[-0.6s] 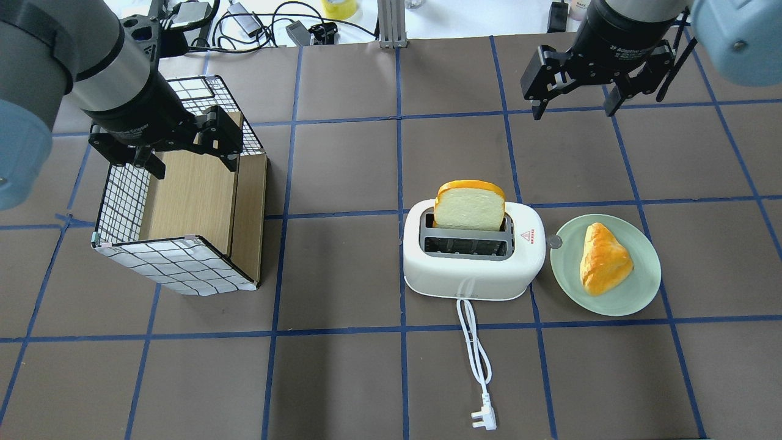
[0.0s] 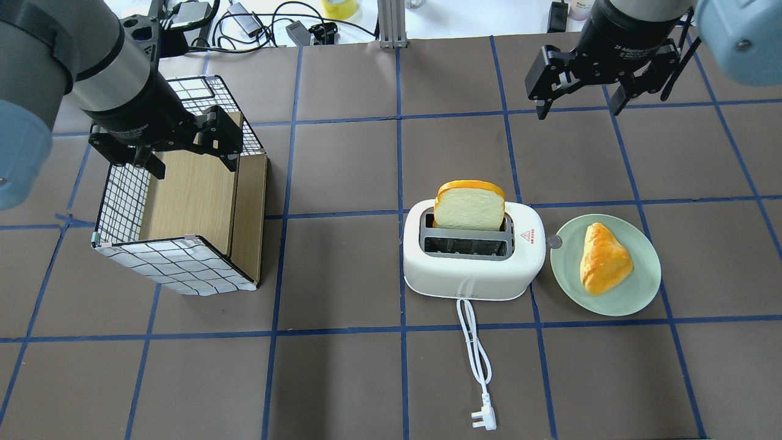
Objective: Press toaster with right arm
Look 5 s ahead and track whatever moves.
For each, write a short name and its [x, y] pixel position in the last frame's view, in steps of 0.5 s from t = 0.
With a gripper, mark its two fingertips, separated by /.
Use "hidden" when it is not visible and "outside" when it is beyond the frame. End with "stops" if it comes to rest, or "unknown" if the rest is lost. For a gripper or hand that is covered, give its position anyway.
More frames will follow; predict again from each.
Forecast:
robot's right gripper: [543, 115]/[611, 111] [547, 118]/[607, 115] [572, 131]/[582, 131] [588, 138]/[589, 138] [610, 151]/[610, 152] [599, 179]/[599, 179] [580, 210]/[580, 210] [569, 227]/[569, 228] [561, 240]/[561, 240] stops

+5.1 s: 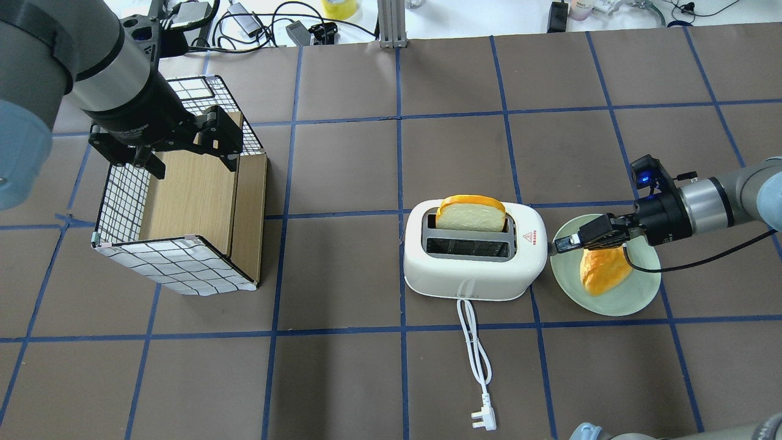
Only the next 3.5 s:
robot's right gripper: [558, 246]/[558, 246] [555, 252]/[555, 252] [558, 247]/[558, 247] [576, 220]/[576, 220] [604, 175]/[604, 176] [596, 151]/[596, 151] [582, 149]/[584, 149] [567, 118]/[605, 123]

